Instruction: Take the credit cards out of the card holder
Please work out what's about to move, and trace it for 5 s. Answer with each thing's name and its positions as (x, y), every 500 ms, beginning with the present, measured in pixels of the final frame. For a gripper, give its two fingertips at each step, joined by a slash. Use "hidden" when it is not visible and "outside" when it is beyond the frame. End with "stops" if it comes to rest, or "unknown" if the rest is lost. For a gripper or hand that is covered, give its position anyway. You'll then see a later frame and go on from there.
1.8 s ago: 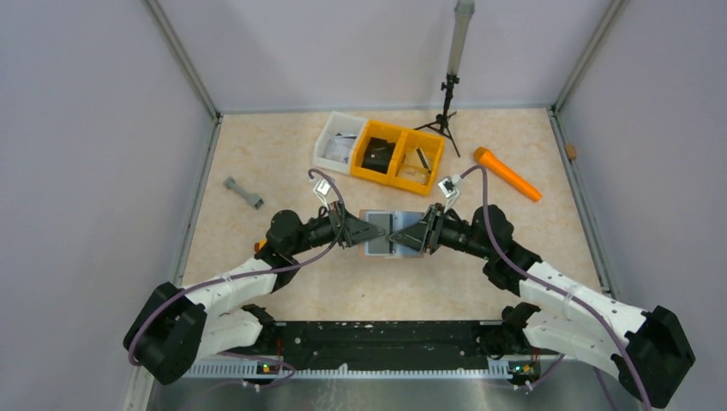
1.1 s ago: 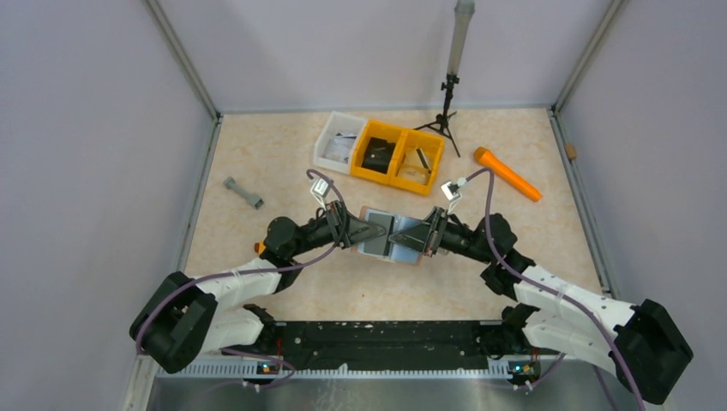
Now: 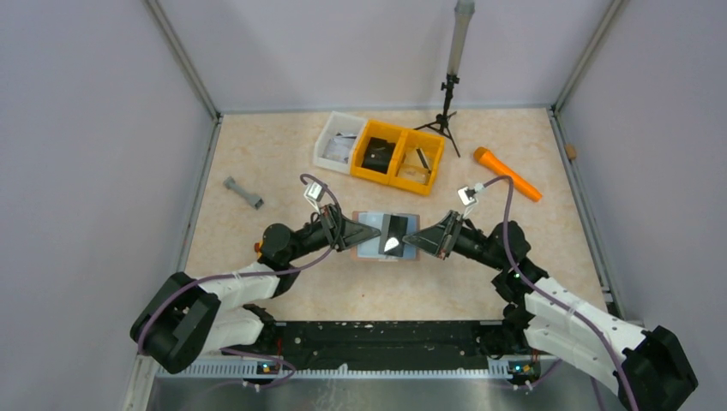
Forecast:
blue and brown card holder: (386, 236) (387, 238) (387, 239) (372, 234) (342, 224) (331, 232) (329, 235) (332, 237) (333, 239) (339, 240) (352, 253)
black credit card: (393, 235) (390, 237) (391, 238) (396, 221) (399, 176) hidden hidden (383, 143) (382, 148) hidden (379, 154)
robot's left gripper: (380, 231)/(380, 231) (381, 233)/(381, 232) (382, 234)/(381, 234) (365, 222)/(364, 221) (335, 212)/(336, 212) (327, 230)/(328, 229) (326, 230)/(328, 230) (328, 233)/(330, 232) (329, 233)/(330, 233) (334, 234)/(335, 233) (350, 247)/(351, 246)
robot's right gripper: (405, 236)/(405, 236) (401, 238)/(401, 238) (399, 237)/(399, 237) (409, 232)/(409, 232) (410, 177)/(410, 177) (399, 144)/(399, 144) (380, 139)/(380, 139) (380, 138)/(380, 138) (375, 153)/(385, 140) (371, 149)/(391, 134) (393, 221)/(416, 212)

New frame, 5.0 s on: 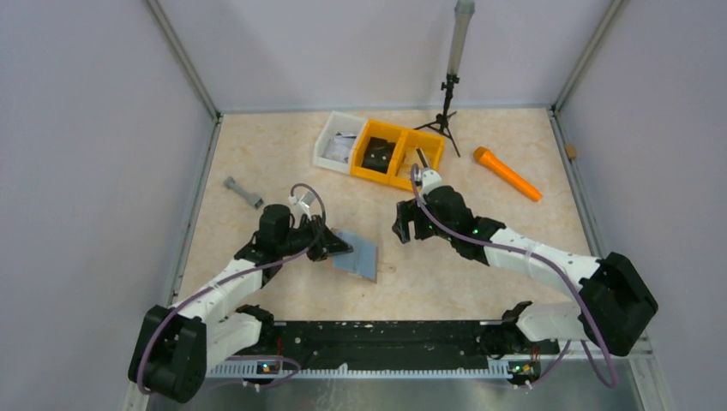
blue and brown card holder: (353, 254) (360, 263) (364, 264) (369, 264) (374, 266) (376, 267) (372, 269) (370, 271) (371, 273) (374, 275) (375, 278)
robot's left gripper: (351, 249)/(352, 248) (343, 255)/(349, 253) (344, 260)/(348, 259) (354, 256)/(356, 256) (368, 256)/(369, 255) (371, 257)/(372, 257) (358, 258)/(358, 258) (352, 264)/(352, 263) stops
robot's right gripper: (394, 227)/(416, 218) (383, 259)/(399, 253) (380, 263)/(388, 260) (384, 264)/(389, 262) (384, 264)/(389, 262) (384, 264)/(389, 262) (382, 269)/(386, 267) (374, 271)/(378, 269) (375, 266)/(391, 260) (356, 271)/(374, 265) (358, 275)/(367, 272)

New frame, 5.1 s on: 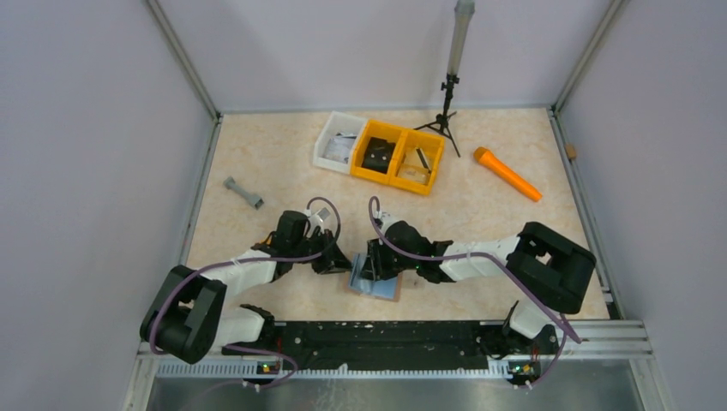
robot's left gripper: (354, 268)/(355, 268) (351, 269)/(358, 265) (347, 271)/(356, 267) (340, 273)/(349, 270) (340, 273)/(348, 270) (347, 273)/(360, 268) (363, 271)/(372, 267) (365, 270)/(365, 270) (354, 257)/(354, 257) (349, 265)/(349, 265) (349, 267)/(349, 267)
robot's right gripper: (361, 275)/(366, 273) (373, 272)/(381, 270) (363, 272)/(386, 264) (364, 273)/(384, 264) (373, 268)/(380, 265) (385, 271)/(386, 271) (386, 272)/(386, 272) (384, 269)/(395, 267) (385, 265)/(402, 257) (351, 269)/(370, 258) (351, 270)/(371, 260)

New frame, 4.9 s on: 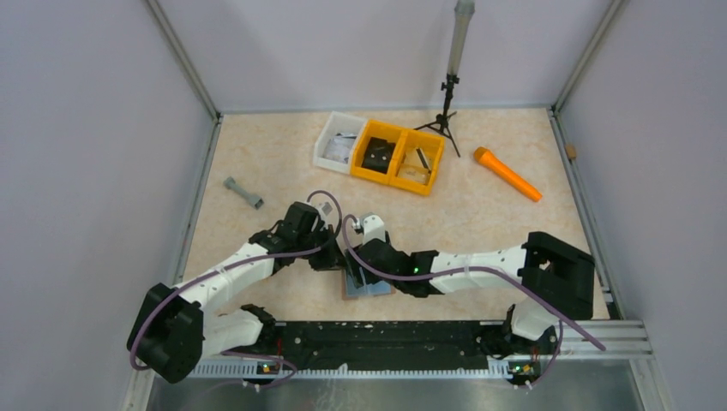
blue and brown card holder: (368, 276) (370, 277) (371, 277) (371, 277) (371, 277) (371, 277) (372, 277) (376, 275) (380, 272) (386, 268) (391, 263)
black credit card: hidden (358, 278) hidden hidden hidden (358, 278) (358, 278) (363, 275) (366, 272) (372, 268) (376, 264)
robot's left gripper: (349, 267)/(349, 267) (351, 266)/(351, 266) (348, 268)/(348, 268) (352, 266)/(352, 266) (353, 266)/(353, 266) (352, 266)/(352, 266) (353, 266)/(353, 266) (358, 267)/(358, 267) (361, 261)/(361, 261) (367, 255)/(367, 255) (370, 252)/(370, 252)
robot's right gripper: (351, 270)/(371, 260) (374, 265)/(395, 256) (389, 258)/(412, 249) (357, 265)/(363, 262) (344, 272)/(360, 262) (356, 270)/(372, 262) (382, 267)/(399, 259) (390, 265)/(403, 259) (362, 273)/(371, 267) (377, 268)/(384, 266) (381, 265)/(386, 263)

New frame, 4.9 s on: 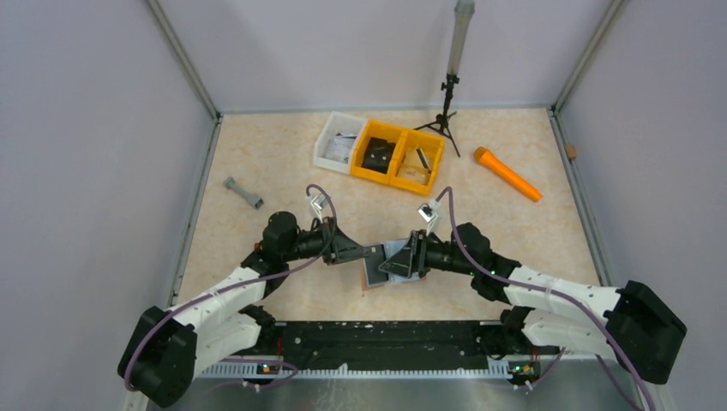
blue and brown card holder: (391, 263) (391, 261) (389, 258) (389, 256) (389, 255) (383, 252) (354, 251) (353, 254) stops
black credit card: (376, 265) (376, 263) (375, 260) (376, 258) (381, 255) (395, 240) (396, 195) hidden hidden hidden hidden
robot's left gripper: (370, 253)/(370, 253) (368, 251)/(368, 251) (367, 251)/(367, 250) (369, 256)/(369, 256) (369, 253)/(369, 253) (366, 249)/(366, 249) (341, 251)/(341, 251) stops
robot's right gripper: (380, 265)/(386, 263) (383, 263)/(383, 261) (384, 258)/(384, 258) (385, 255)/(385, 255) (390, 252)/(390, 252) (404, 241)/(404, 241) (401, 185)/(401, 185) (391, 141)/(391, 141) (378, 135)/(378, 135) (379, 141)/(380, 140) (376, 152)/(384, 143)

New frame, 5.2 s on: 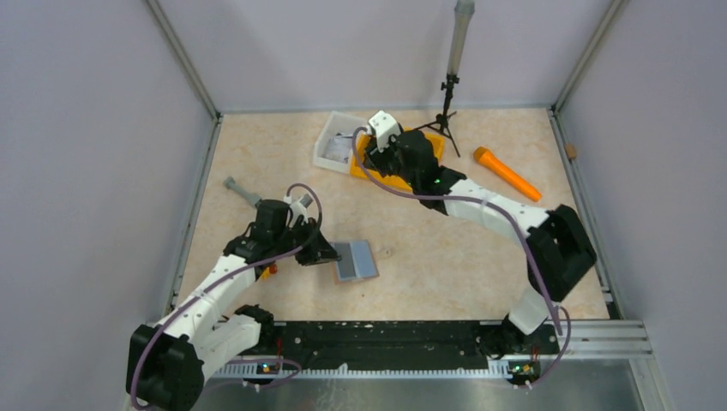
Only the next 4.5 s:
blue and brown card holder: (354, 260) (357, 269) (360, 278) (363, 278) (366, 278) (368, 278) (371, 278) stops
robot's left gripper: (340, 257)/(340, 257) (340, 269)/(340, 269) (342, 275)/(345, 274) (346, 273)/(348, 272) (350, 271)/(352, 270) stops
robot's right gripper: (374, 156)/(388, 144) (377, 273)/(387, 264) (367, 275)/(370, 273) (361, 281)/(363, 279) (358, 281)/(360, 280) (369, 279)/(370, 279) (369, 278)/(370, 278) (369, 280)/(370, 280) (368, 282)/(369, 281) (372, 279)/(389, 272)

